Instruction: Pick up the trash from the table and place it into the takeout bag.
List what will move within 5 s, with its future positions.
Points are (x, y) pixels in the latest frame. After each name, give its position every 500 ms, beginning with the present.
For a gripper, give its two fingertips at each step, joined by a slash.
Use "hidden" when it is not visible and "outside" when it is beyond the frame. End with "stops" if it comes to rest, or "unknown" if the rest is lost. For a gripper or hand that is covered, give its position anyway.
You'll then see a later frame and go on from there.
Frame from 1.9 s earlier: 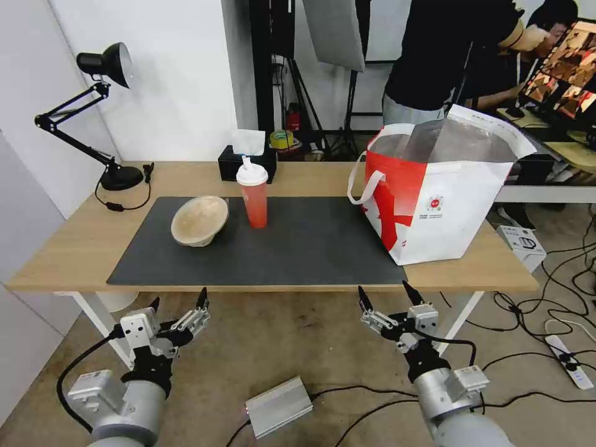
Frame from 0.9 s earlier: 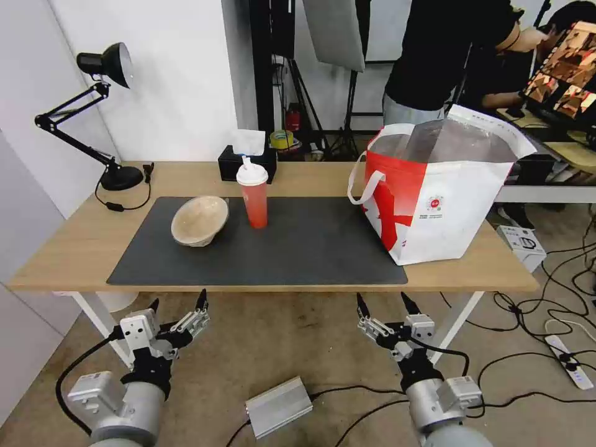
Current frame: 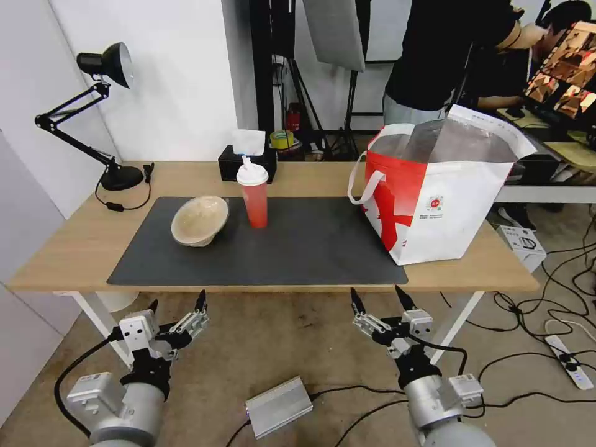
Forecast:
robot's left gripper: (154, 304)/(204, 292) (155, 306)/(204, 294) (153, 306)/(202, 294) (152, 306)/(202, 295) (151, 307)/(201, 295) (150, 307)/(200, 295) (148, 310)/(198, 298) stops
robot's right gripper: (395, 287)/(352, 290) (373, 269)/(332, 285) (353, 246)/(313, 271) (329, 227)/(291, 249) (318, 223)/(281, 245) (310, 217)/(273, 235) (294, 214)/(256, 231) (287, 206)/(248, 221) (279, 201)/(241, 214) stops

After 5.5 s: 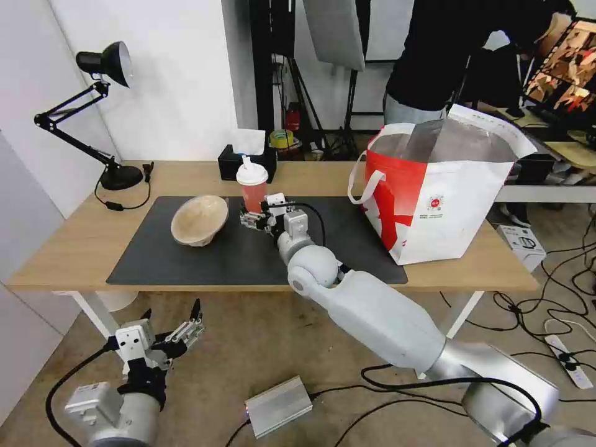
robot's left gripper: (148, 313)/(199, 301) (148, 312)/(199, 300) (150, 311)/(200, 300) (151, 311)/(202, 300) (153, 312)/(204, 301) (156, 311)/(206, 300) (158, 309)/(208, 300) (161, 309)/(211, 299) stops
robot's right gripper: (277, 195)/(241, 204) (270, 189)/(234, 197) (271, 192)/(236, 199) (270, 191)/(236, 198) (274, 191)/(241, 197) (274, 188)/(241, 194) (270, 188)/(238, 194) (268, 188)/(236, 195) (267, 194)/(238, 199) (256, 198)/(243, 200) (249, 196)/(248, 196)

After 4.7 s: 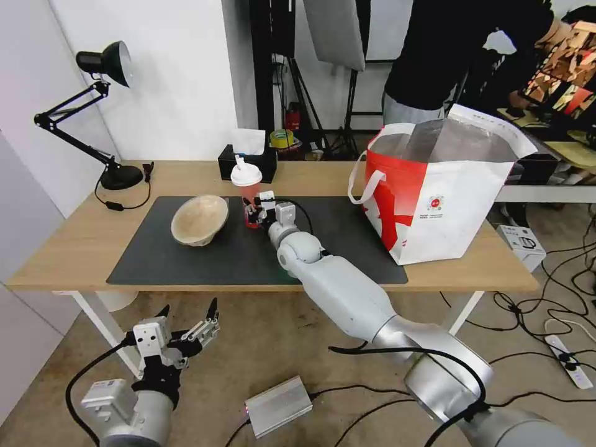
red drink cup with white lid: (250, 194) (250, 187) (253, 183) (260, 177) (272, 172) (281, 164) (297, 149) (316, 133) (342, 120) (363, 112) (382, 99)
robot's right gripper: (253, 198)/(245, 199) (247, 193)/(246, 193) (249, 190)/(247, 190) (256, 183)/(255, 183) (271, 177)/(269, 178) (274, 171)/(273, 172) (291, 155)/(289, 156) (310, 142)/(309, 142) (334, 133)/(332, 133) (353, 123)/(352, 123) (374, 108)/(372, 108)

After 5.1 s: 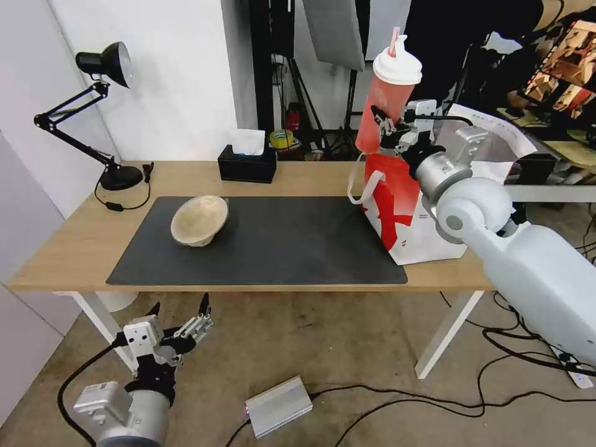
red drink cup with white lid: (386, 97) (400, 95) (417, 94) (431, 99) (436, 114) (432, 128) (428, 136) (423, 148) (417, 164) hidden hidden
robot's right gripper: (376, 107)/(375, 107) (391, 105)/(389, 106) (407, 104)/(406, 104) (420, 108)/(419, 108) (429, 121)/(428, 121) (426, 139)/(425, 139) (423, 141)/(422, 142) (430, 141)/(412, 142) (444, 142)/(404, 148) (448, 141)/(406, 150) (454, 132)/(411, 140)

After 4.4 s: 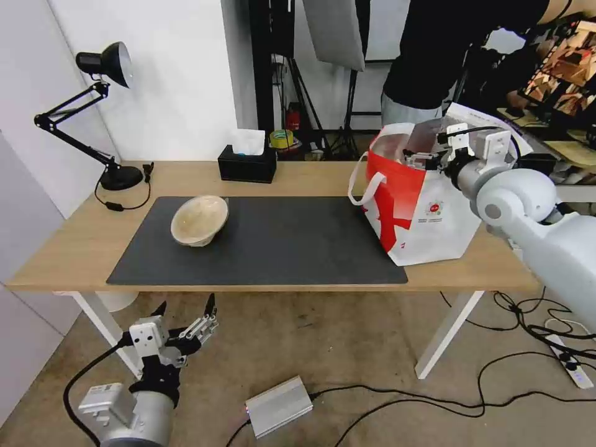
robot's right gripper: (446, 142)/(404, 151) (454, 138)/(411, 147) (468, 111)/(423, 108) (478, 116)/(431, 111) (479, 140)/(428, 137) (451, 181)/(401, 180) (441, 224)/(391, 222) (433, 258)/(383, 257) (429, 278)/(379, 277) (424, 289)/(375, 289) (423, 290)/(374, 290)

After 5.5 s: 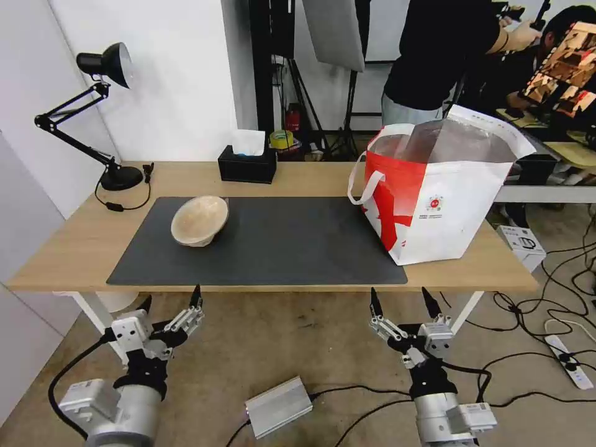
robot's left gripper: (149, 300)/(199, 287) (152, 286)/(184, 258) (163, 272)/(186, 239) (169, 268)/(188, 231) (167, 261)/(187, 225) (166, 262)/(185, 225) (164, 267)/(183, 232) (167, 264)/(186, 230) (174, 259)/(192, 225) (186, 253)/(204, 220) (192, 252)/(209, 220)

